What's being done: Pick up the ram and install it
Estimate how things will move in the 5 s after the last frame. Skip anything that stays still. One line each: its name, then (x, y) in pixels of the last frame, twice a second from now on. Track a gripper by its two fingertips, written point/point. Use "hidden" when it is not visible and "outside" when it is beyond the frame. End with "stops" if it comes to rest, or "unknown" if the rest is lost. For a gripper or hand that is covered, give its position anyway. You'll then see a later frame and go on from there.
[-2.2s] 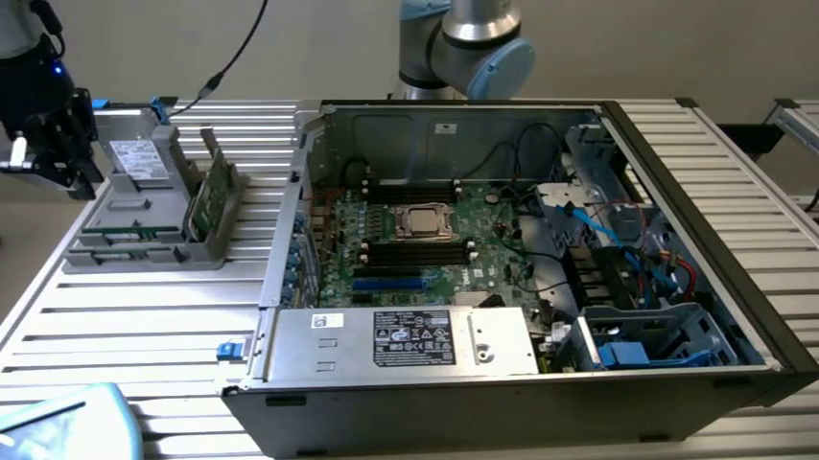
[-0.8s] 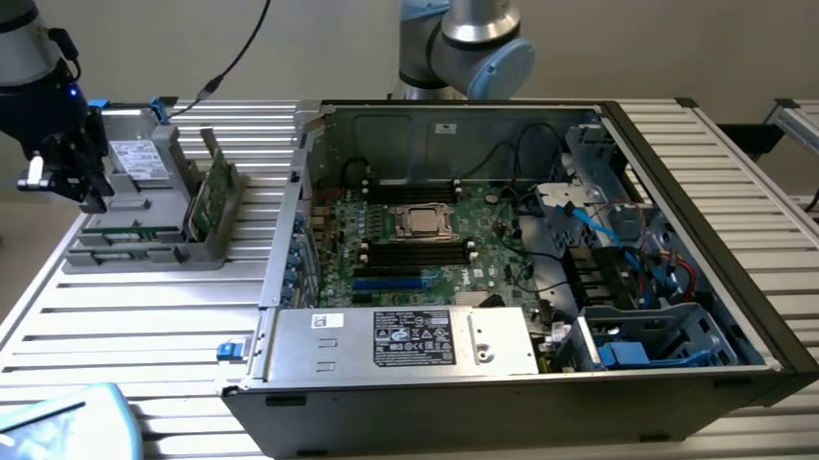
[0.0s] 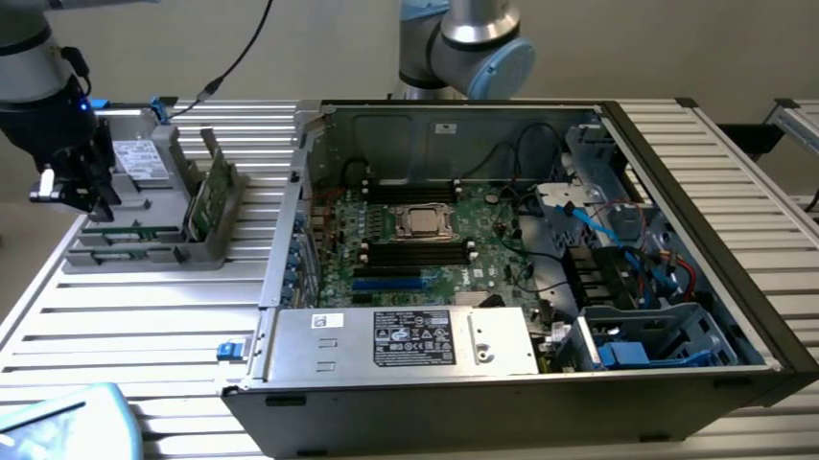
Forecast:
gripper: (110, 204)/(103, 218) (114, 209)/(107, 224) (117, 214)/(111, 229) (121, 219)/(115, 233) (125, 224)/(119, 238) (128, 229)/(123, 243) (131, 233)/(125, 247) (134, 237)/(128, 251) stops

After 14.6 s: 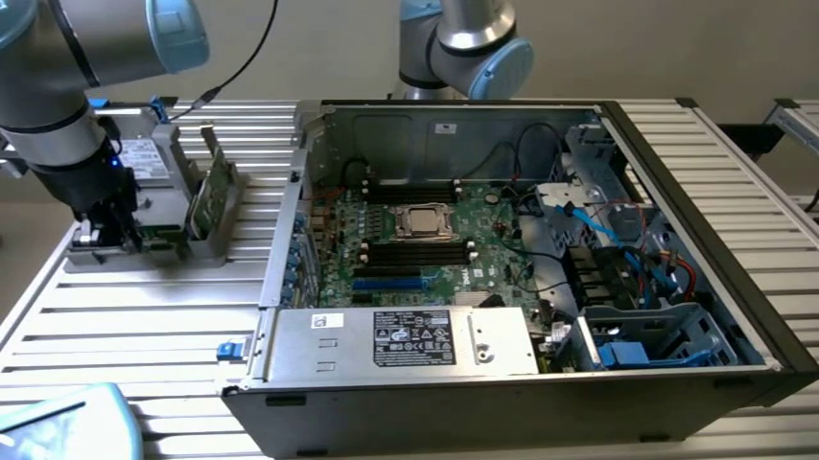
green RAM stick: (122, 250) (121, 249) (120, 246) (119, 244) (118, 241) (116, 239) (113, 236) (110, 230) (105, 225) (99, 218) (94, 211)
gripper: (131, 245)/(131, 246) (131, 243)/(130, 245) (130, 241)/(129, 242) (128, 238)/(127, 240) (126, 235)/(126, 237) (125, 232)/(124, 234) (122, 229)/(122, 231) (119, 224)/(118, 226) (116, 219)/(115, 220) (112, 213)/(111, 215) (107, 207)/(107, 208)

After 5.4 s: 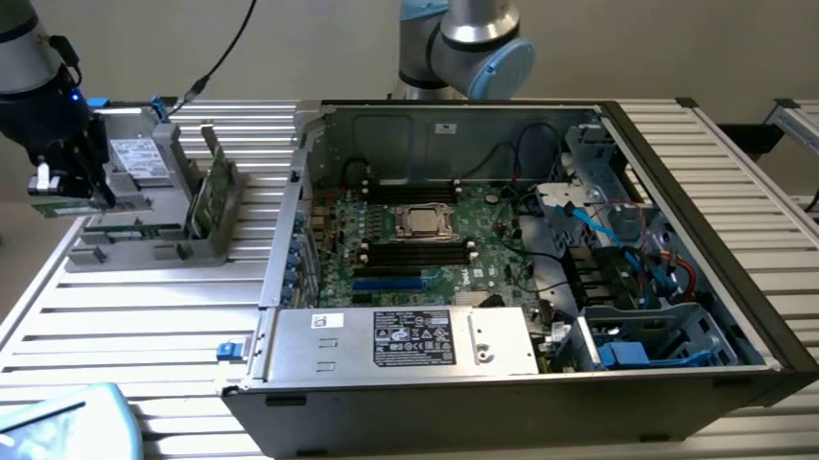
green RAM stick: (90, 206) (84, 198) (79, 190) (76, 184) (72, 178) (72, 171) (75, 168) (80, 166) (84, 165) (90, 161) (95, 156)
gripper: (103, 201)/(103, 202) (98, 193)/(97, 194) (92, 185)/(92, 186) (88, 177)/(88, 179) (87, 171)/(86, 172) (87, 166)/(87, 168) (90, 164)/(90, 165) (96, 162)/(96, 163) (102, 159)/(102, 160) (107, 155)/(107, 156) (112, 151)/(111, 153)

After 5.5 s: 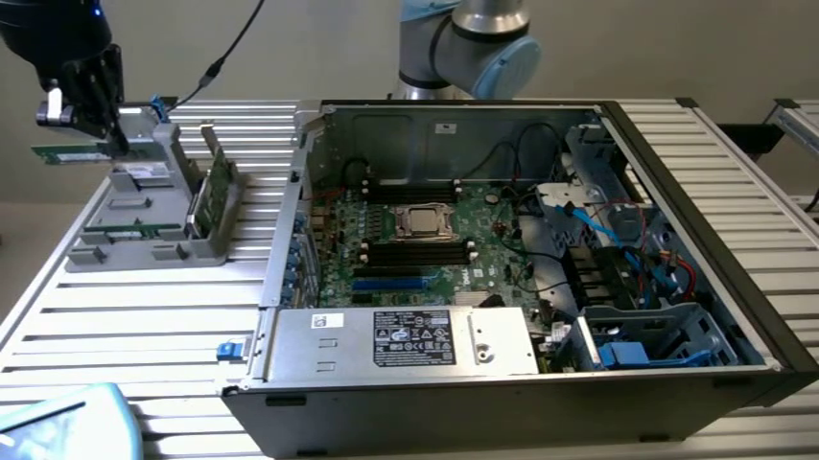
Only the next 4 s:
green RAM stick: (100, 152) (105, 149) (110, 145) (117, 140) (126, 136) (137, 134) (146, 131) (154, 129) (160, 126)
gripper: (117, 148)/(117, 149) (124, 144)/(123, 146) (129, 140)/(128, 142) (137, 135)/(136, 137) (147, 132)/(147, 134) (158, 130)/(158, 132) (167, 127)/(166, 129) (175, 124)/(174, 126) (182, 121)/(182, 123)

